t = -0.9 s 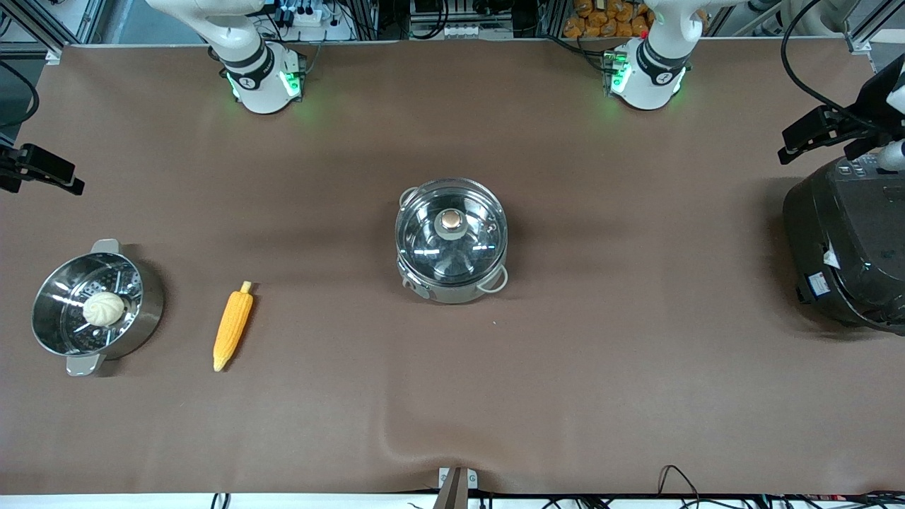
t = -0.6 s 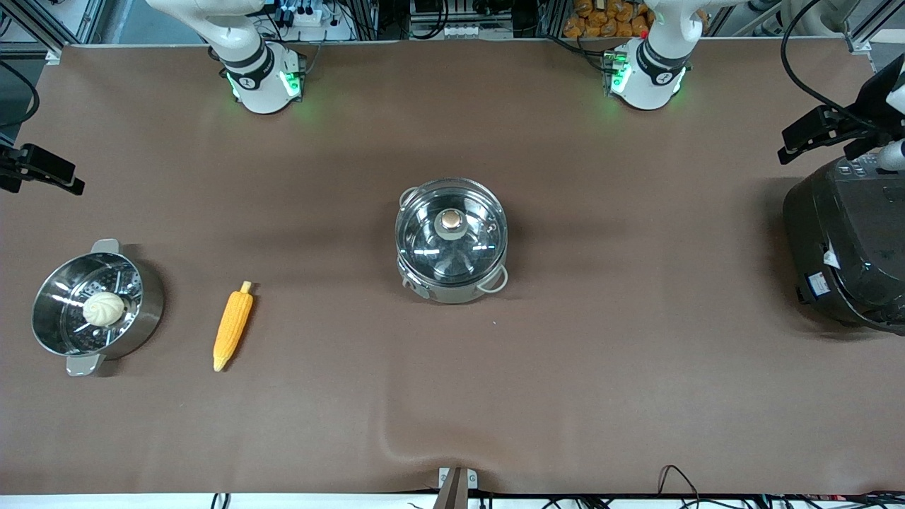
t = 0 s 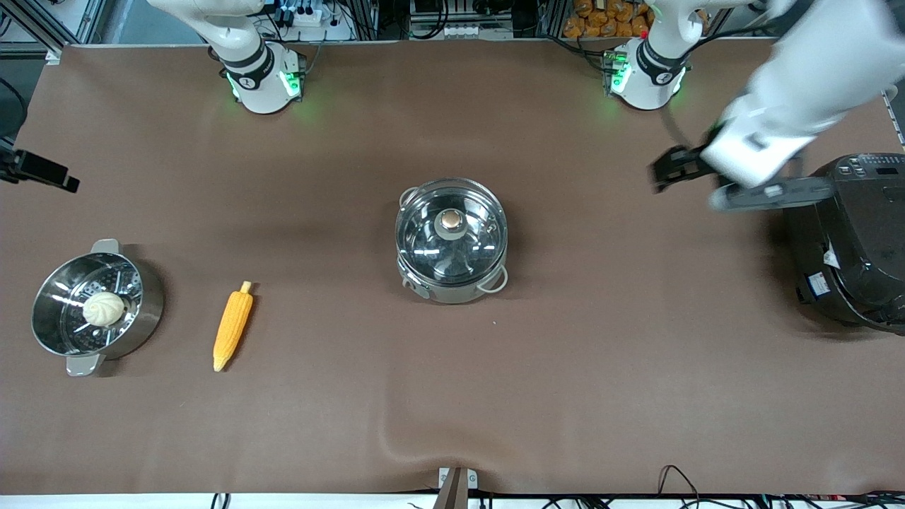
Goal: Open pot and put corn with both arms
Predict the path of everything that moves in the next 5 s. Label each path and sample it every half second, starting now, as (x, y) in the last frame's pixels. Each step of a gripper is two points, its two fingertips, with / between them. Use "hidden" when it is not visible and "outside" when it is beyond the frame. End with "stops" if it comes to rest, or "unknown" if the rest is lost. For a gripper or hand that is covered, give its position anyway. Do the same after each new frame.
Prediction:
glass pot lid: (451, 230) (451, 230) (451, 230) (451, 230) (451, 230) (452, 229) (498, 238) (601, 260) (653, 283) (674, 294) (674, 290)
yellow corn cob: (232, 327) (232, 327) (232, 327) (232, 327) (232, 327) (230, 327) (216, 321) (226, 315) (307, 296) (398, 268) (449, 244)
robot's left gripper: (663, 187)/(719, 183) (520, 216)/(566, 199) (450, 223)/(488, 199) (435, 229)/(469, 206) (438, 229)/(465, 210) (442, 227)/(460, 214) (466, 224)/(486, 211) (601, 257)/(626, 247) (685, 299)/(707, 293) (670, 290)/(689, 285) (676, 289)/(708, 281)
robot's right gripper: (23, 178)/(77, 187) (110, 238)/(154, 243) (159, 281)/(200, 285) (186, 302)/(224, 307) (205, 315)/(240, 320) (223, 318)/(243, 321) (217, 313)/(232, 315) (218, 304)/(235, 303) (283, 295)/(299, 287) (395, 260)/(405, 246) (434, 254)/(441, 240)

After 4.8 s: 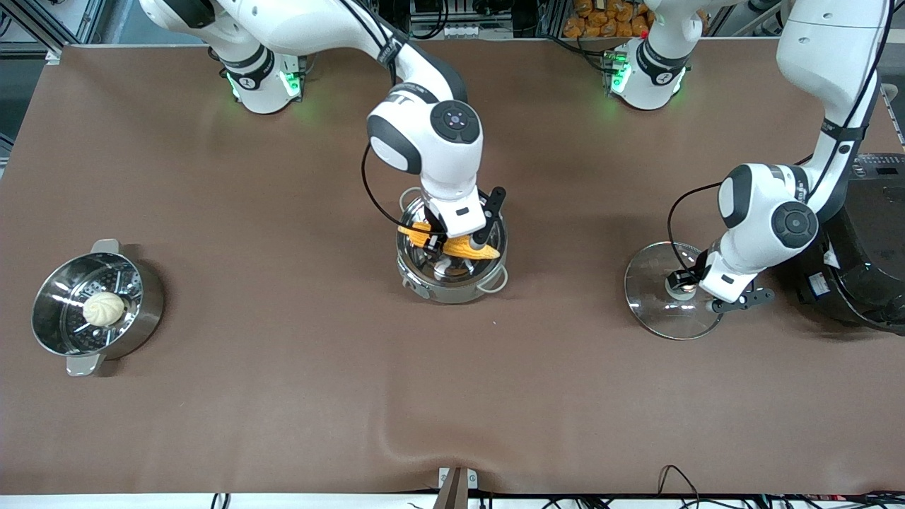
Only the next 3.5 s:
robot's left gripper: (675, 287)/(698, 281) (711, 289)/(753, 280) (775, 234)/(834, 226) (789, 209)/(850, 201) (777, 193)/(838, 186) (778, 186)/(839, 178) (785, 184)/(846, 176) (784, 181)/(844, 173)
robot's right gripper: (436, 252)/(443, 238) (425, 249)/(431, 235) (430, 248)/(437, 236) (431, 253)/(446, 228) (367, 261)/(400, 230) (231, 294)/(279, 273) (119, 243)/(176, 232) (10, 187)/(71, 189)

